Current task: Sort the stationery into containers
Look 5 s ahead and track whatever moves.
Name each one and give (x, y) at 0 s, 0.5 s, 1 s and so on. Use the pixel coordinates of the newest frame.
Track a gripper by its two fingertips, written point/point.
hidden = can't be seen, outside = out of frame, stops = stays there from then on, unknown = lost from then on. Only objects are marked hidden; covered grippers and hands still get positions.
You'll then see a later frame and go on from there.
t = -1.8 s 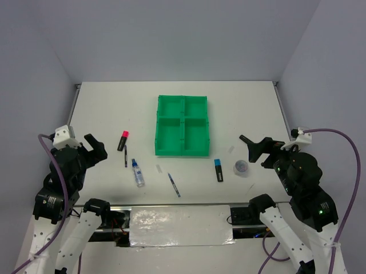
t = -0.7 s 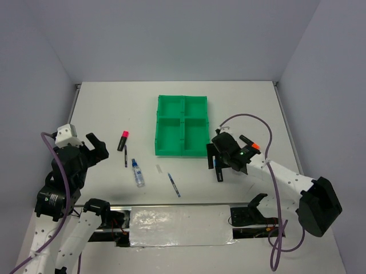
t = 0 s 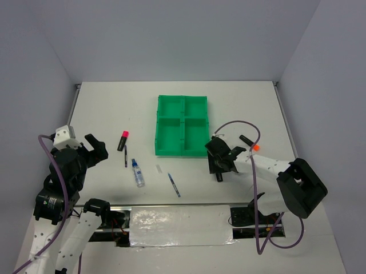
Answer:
blue-capped highlighter: (218, 170) (214, 172) (200, 123) (193, 98) (192, 106) (192, 111) stops
orange-capped highlighter: (249, 143) (249, 143) hidden hidden hidden (249, 143) (249, 143) (249, 143) (249, 145) (251, 141) (234, 113)
robot's right gripper: (212, 170)/(221, 169) (212, 172)/(217, 172) (199, 117)/(205, 117) (191, 97)/(196, 97) (188, 105)/(203, 104) (227, 93)/(245, 96) (254, 124)/(266, 138) (256, 130)/(258, 148) (249, 138)/(250, 151) (250, 144)/(250, 149) (248, 118)/(250, 123)

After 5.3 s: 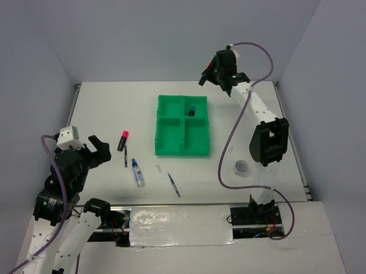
orange-capped highlighter: (206, 74) (199, 93) (197, 110) (200, 111) stops
pink-capped highlighter: (123, 141) (123, 141) (123, 141) (123, 141) (123, 141) (122, 141) (117, 141) (108, 141) (128, 107) (180, 94) (200, 91)
robot's left gripper: (86, 150)/(108, 142) (88, 149)/(109, 142) (90, 149)/(111, 142) (105, 139)/(126, 134) (112, 135)/(129, 131) (116, 141)/(129, 138) (114, 139)/(120, 138) (103, 142)/(108, 140) (132, 100)/(138, 98) (191, 90)/(197, 89) (198, 86)/(204, 87)
robot's right gripper: (204, 74)/(209, 77) (195, 93)/(200, 94) (190, 97)/(205, 99) (192, 101)/(210, 100) (203, 150)/(216, 142) (206, 154)/(218, 145) (207, 156)/(219, 146) (207, 157)/(219, 147) (211, 153)/(225, 145) (225, 149)/(241, 143) (224, 153)/(240, 146)

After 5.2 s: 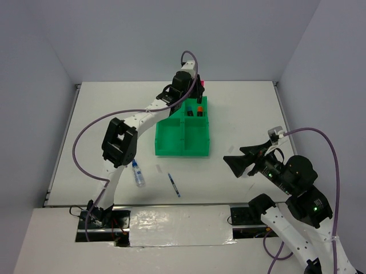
pink-capped highlighter: (201, 92) (197, 100) (194, 107) stops
small clear round jar: (241, 168) (241, 168) (241, 168) (241, 168) (241, 168) (240, 168) (237, 168) (233, 169) (232, 169) (211, 142) (187, 110)
robot's left gripper: (198, 88)/(204, 89) (196, 92)/(205, 93) (186, 87)/(204, 88) (112, 114)/(133, 107) (88, 156)/(109, 149) (86, 159)/(106, 151) (90, 159)/(110, 152) (89, 159)/(109, 152) stops
robot's right gripper: (223, 154)/(239, 146) (220, 156)/(235, 148) (215, 154)/(230, 147) (205, 155)/(223, 151) (214, 150)/(234, 150) (230, 155)/(248, 163) (232, 159)/(250, 168) (227, 158)/(244, 166) (222, 162)/(241, 168) (222, 163)/(235, 166) (183, 111)/(197, 111)

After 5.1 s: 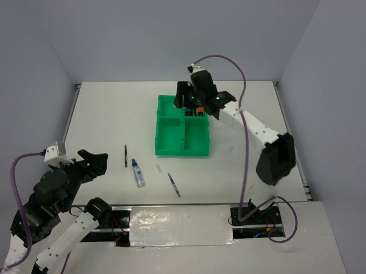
small clear round jar: (181, 102) hidden (172, 97) (170, 105) stops
robot's left gripper: (88, 159)/(107, 153) (88, 159)/(108, 152) (88, 159)/(108, 152) (88, 159)/(108, 152) (81, 161)/(100, 152) (79, 162)/(98, 153) (80, 162)/(98, 153) (80, 161)/(99, 152) (81, 161)/(100, 152) stops
robot's right gripper: (175, 102)/(188, 101) (165, 93)/(177, 91) (165, 97)/(178, 95) (161, 98)/(178, 94) (135, 158)/(151, 149) (135, 173)/(150, 164) (138, 176)/(143, 173) (137, 174)/(144, 170) (155, 141)/(162, 139) (167, 135)/(174, 133) (166, 137)/(173, 135)

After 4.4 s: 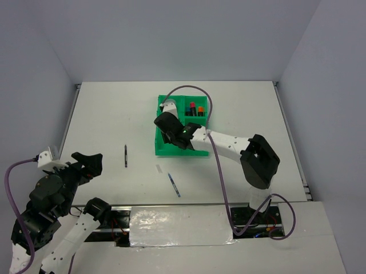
blue pen: (174, 185) (174, 185) (174, 185) (174, 185) (174, 185) (174, 185) (175, 184) (185, 181) (202, 174) (211, 173) (212, 175)
robot's left gripper: (82, 161)/(101, 152) (83, 160)/(102, 152) (84, 159)/(103, 152) (85, 159)/(105, 151) (94, 159)/(115, 151) (93, 159)/(114, 151) (94, 159)/(115, 150) (111, 164)/(127, 155) (137, 170)/(154, 164) (148, 167)/(162, 162) (152, 169)/(161, 166)
robot's right gripper: (167, 135)/(174, 133) (166, 137)/(173, 135) (161, 138)/(176, 133) (155, 145)/(174, 137) (172, 183)/(188, 174) (173, 189)/(183, 183) (175, 186)/(175, 186) (185, 176)/(185, 176) (207, 172)/(207, 172) (211, 176)/(211, 176) (214, 177)/(214, 177)

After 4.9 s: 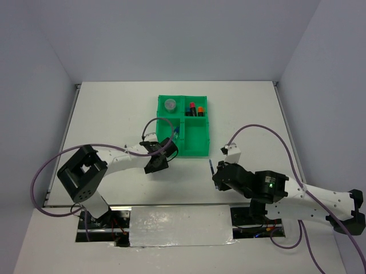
blue pen: (213, 174) (209, 176) (204, 178) (199, 181) (197, 182) (198, 182) (201, 181) (204, 180) (191, 183) (179, 184) (175, 181)
robot's left gripper: (150, 169)/(162, 166) (154, 169)/(158, 168) (153, 174)/(156, 173) (157, 173)/(161, 172) (157, 173)/(161, 172) (165, 169)/(168, 169) (162, 171)/(168, 171) (167, 172)/(167, 172) (168, 167)/(169, 167) (166, 151)/(166, 151) (166, 149)/(166, 148)
robot's right gripper: (214, 177)/(214, 177) (213, 178)/(213, 178) (206, 181)/(206, 181) (200, 183)/(200, 183) (198, 186)/(198, 185) (200, 184)/(200, 184) (204, 183)/(204, 183) (206, 182)/(206, 182) (196, 186)/(196, 186) (180, 186)/(180, 186) (176, 186)/(176, 186)

